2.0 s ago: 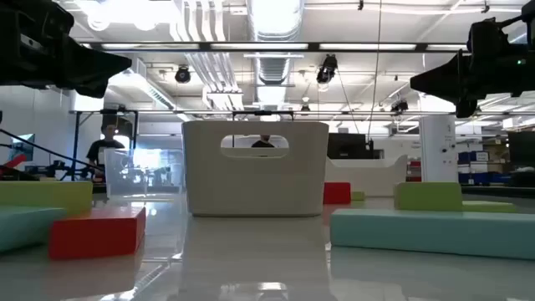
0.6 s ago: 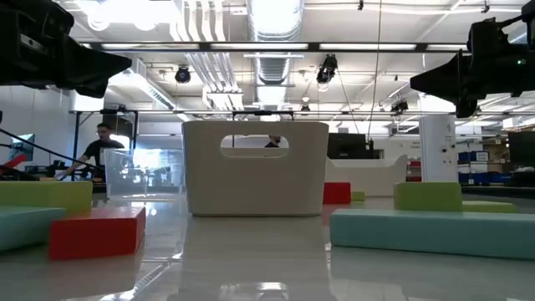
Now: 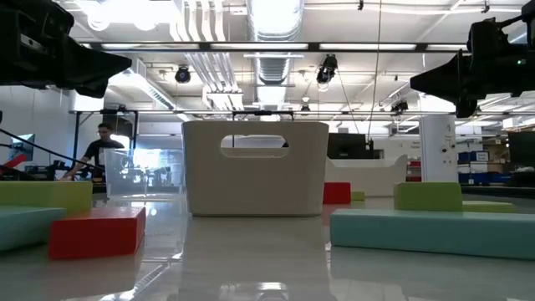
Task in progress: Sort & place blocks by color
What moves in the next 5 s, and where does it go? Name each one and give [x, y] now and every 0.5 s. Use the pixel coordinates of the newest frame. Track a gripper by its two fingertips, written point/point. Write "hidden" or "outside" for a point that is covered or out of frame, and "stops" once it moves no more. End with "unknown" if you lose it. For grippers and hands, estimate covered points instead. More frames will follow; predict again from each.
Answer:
robot's left gripper: [130, 74]/[130, 74] [131, 74]/[131, 74] [130, 39]/[130, 39] [132, 32]/[132, 32] [161, 44]/[161, 44] [70, 130]/[70, 130] outside outside [3, 183]/outside outside outside
robot's right gripper: [412, 92]/[412, 94] [412, 92]/[412, 94] [412, 92]/[412, 94] [411, 80]/[411, 82] [412, 61]/[412, 64] [412, 59]/[413, 62] [412, 60]/[412, 63] [412, 63]/[412, 65] [411, 67]/[412, 69] stops

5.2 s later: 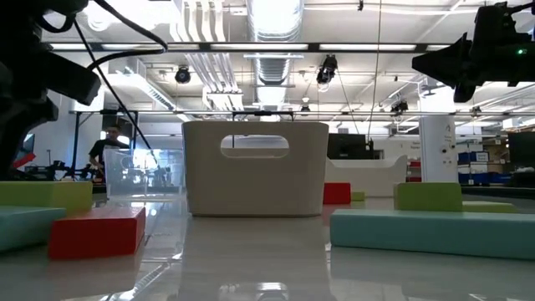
flat teal block: hidden hidden hidden hidden hidden [70, 101] [153, 100] [176, 121] [166, 135] [157, 149] [170, 160]
robot's left gripper: outside outside outside outside outside [103, 82]/[95, 74] [159, 105]/[152, 104] [177, 121]/[172, 121] [164, 141]/[158, 142] [161, 147]/[155, 148] [172, 152]/[167, 154]
robot's right gripper: [411, 71]/[411, 74] [411, 74]/[411, 76] [411, 74]/[411, 76] [411, 74]/[411, 76] [411, 74]/[411, 76] [411, 74]/[411, 76] [411, 74]/[411, 76] [411, 79]/[411, 81] [411, 86]/[411, 88] stops

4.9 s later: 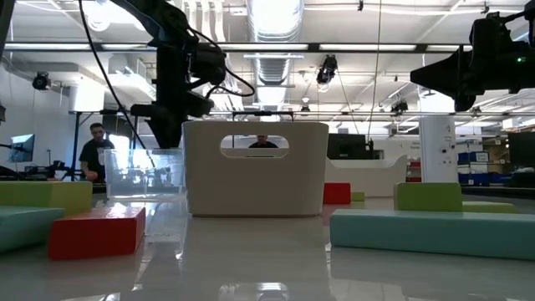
flat teal block: [170, 156] [171, 174] [169, 180] [168, 183] [167, 187] stops
robot's left gripper: [171, 149]/[165, 151] [176, 165]/[170, 168] [175, 165]/[168, 171] [174, 135]/[173, 140] [228, 81]/[230, 79] [224, 27]/[226, 23] [214, 20]/[216, 15] [214, 14]/[216, 7] stops
robot's right gripper: [411, 85]/[411, 87] [411, 85]/[411, 87] [411, 85]/[411, 87] [411, 86]/[411, 88] [412, 77]/[411, 79] [412, 51]/[411, 54] [410, 41]/[409, 44] [395, 32]/[395, 35] [359, 52]/[360, 53] [347, 85]/[347, 86] [342, 108]/[342, 109]

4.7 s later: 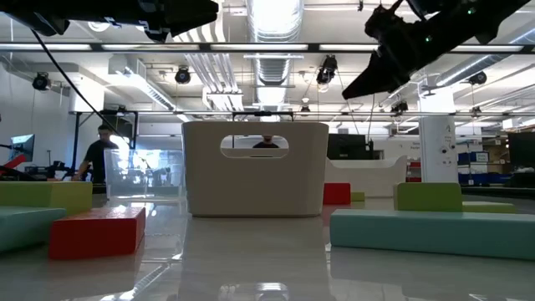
red block: [334, 193] [334, 193] [334, 193] [334, 193] [333, 193] [333, 194] [343, 179] [349, 131] [346, 125] hidden hidden
robot's right gripper: [343, 94]/[344, 94] [335, 105]/[335, 106] [347, 135]/[346, 135] [345, 157]/[343, 158] [334, 182]/[330, 180] [332, 185]/[331, 184] [342, 173]/[340, 173] [366, 117]/[364, 119] [345, 112]/[343, 111] [342, 146]/[341, 145] [340, 168]/[339, 167]

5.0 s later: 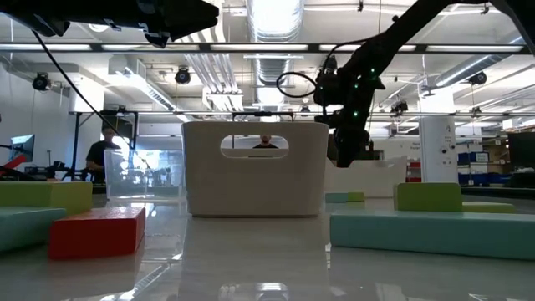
robot's left gripper: [215, 20]/[217, 13] [215, 20]/[217, 12] [215, 20]/[217, 12] [215, 20]/[217, 12] [215, 20]/[217, 12] [215, 21]/[217, 11] [215, 18]/[217, 6] outside [197, 5]/outside [97, 65]/[62, 34] [84, 138]/[48, 130]
robot's right gripper: [340, 168]/[339, 167] [340, 168]/[339, 167] [340, 168]/[339, 167] [344, 165]/[345, 163] [336, 102]/[337, 108] [345, 75]/[345, 82] [360, 65]/[357, 71] [372, 36]/[368, 39] [376, 19]/[372, 22] stops

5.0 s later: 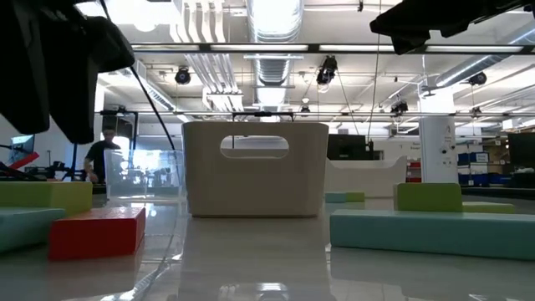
long green block: [43, 201] [43, 201] [46, 201] [60, 201] [54, 135] [197, 45] [249, 66] [267, 117] hidden hidden hidden
robot's left gripper: [84, 138]/[48, 130] [85, 176]/[31, 177] [85, 194]/[29, 202] [74, 195]/[49, 198] [76, 128]/[52, 122] [201, 29]/[195, 10] [260, 73]/[261, 66] [260, 115]/[261, 111] [258, 169]/[259, 169] [258, 169]/[259, 169] [264, 136]/[266, 133]
robot's right gripper: [376, 21]/[373, 24] [377, 21]/[373, 24] [377, 22]/[373, 25] [377, 22]/[373, 25] [377, 22]/[373, 25] [387, 15]/[383, 18] [402, 11]/[398, 14] [402, 16]/[398, 18] [402, 18]/[397, 20] [402, 19]/[397, 21] [403, 27]/[399, 30]

